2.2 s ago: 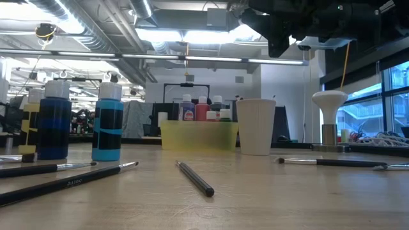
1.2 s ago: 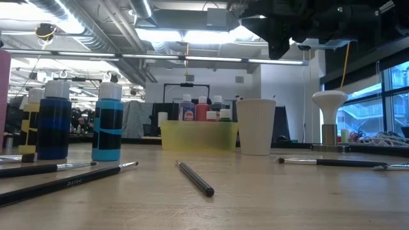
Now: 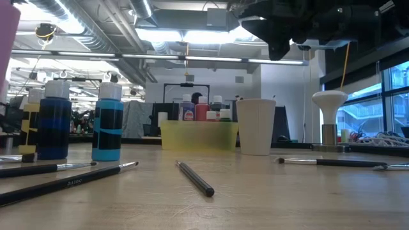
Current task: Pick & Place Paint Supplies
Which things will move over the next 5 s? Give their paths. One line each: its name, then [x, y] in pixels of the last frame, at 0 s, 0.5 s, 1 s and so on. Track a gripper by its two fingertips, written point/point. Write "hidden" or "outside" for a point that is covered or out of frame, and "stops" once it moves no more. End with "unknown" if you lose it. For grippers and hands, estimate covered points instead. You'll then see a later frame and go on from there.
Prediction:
pink paint bottle: [4, 50] [45, 23] [91, 31] [139, 47] [187, 63] [192, 91] [199, 106] [201, 114] [200, 117] stops
robot's left gripper: outside outside outside [178, 1]/outside [189, 45]/[191, 41] [198, 77]/[200, 75] [203, 89]/[206, 88] [203, 94]/[206, 93] [202, 94]/[205, 93] [204, 93]/[208, 91] [203, 78]/[207, 76]
robot's right gripper: [247, 9]/[241, 24] [247, 12]/[241, 26] outside outside/[233, 1] [241, 2]/[244, 5] [240, 13]/[244, 14] [240, 20]/[244, 20] [240, 18]/[243, 19] stops

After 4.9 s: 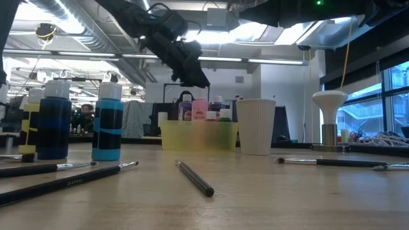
robot's left gripper: [205, 84]/[209, 82] [190, 24]/[193, 20] [188, 8]/[191, 2] [182, 25]/[186, 12] [152, 21]/[148, 6] [96, 33]/[95, 8] [48, 41]/[51, 14] [8, 77]/[2, 62] [16, 113]/[14, 116] [35, 115]/[43, 118] [46, 115]/[56, 117]
robot's right gripper: [239, 15]/[242, 16] [239, 17]/[242, 18] [239, 13]/[241, 14] [239, 14]/[241, 15] [239, 18]/[241, 19] [239, 15]/[240, 16] [241, 7]/[240, 11] outside outside stops

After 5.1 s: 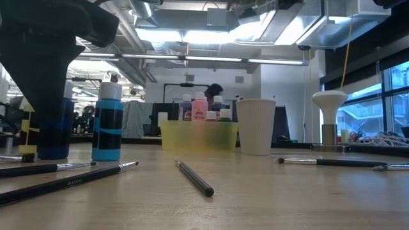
robot's left gripper: [50, 114]/[60, 117] [44, 114]/[55, 117] [26, 132]/[38, 135] [26, 146]/[37, 152] [17, 163]/[26, 174] [16, 166]/[24, 175] [14, 168]/[22, 175] [6, 170]/[7, 177] outside outside outside

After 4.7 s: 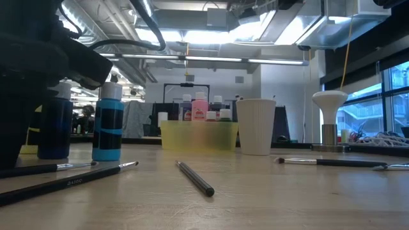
dark blue paint bottle: [56, 121] [56, 121] [56, 121] [59, 121] [65, 121] stops
robot's left gripper: outside outside [0, 173]/[1, 177] [6, 173]/[2, 177] outside outside outside outside outside outside [32, 156]/[32, 156]

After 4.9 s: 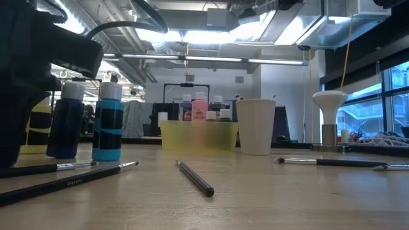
black-handled paintbrush: hidden [8, 149] [11, 89] [15, 28] hidden hidden hidden hidden hidden hidden hidden
robot's left gripper: [19, 162]/[19, 162] [32, 148]/[32, 148] [48, 112]/[48, 112] [77, 29]/[77, 29] outside outside outside outside outside outside outside

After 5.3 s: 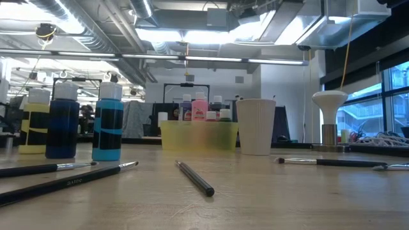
black-handled paintbrush: hidden hidden hidden hidden hidden hidden hidden [293, 27] [272, 52] [265, 72] [261, 73]
robot's left gripper: outside outside outside outside outside outside outside [139, 1]/[139, 0] [170, 5]/[170, 3] outside outside
robot's right gripper: outside outside outside outside outside outside outside [287, 16]/[286, 18] [263, 45]/[263, 46] [257, 67]/[257, 68] [249, 69]/[250, 71]

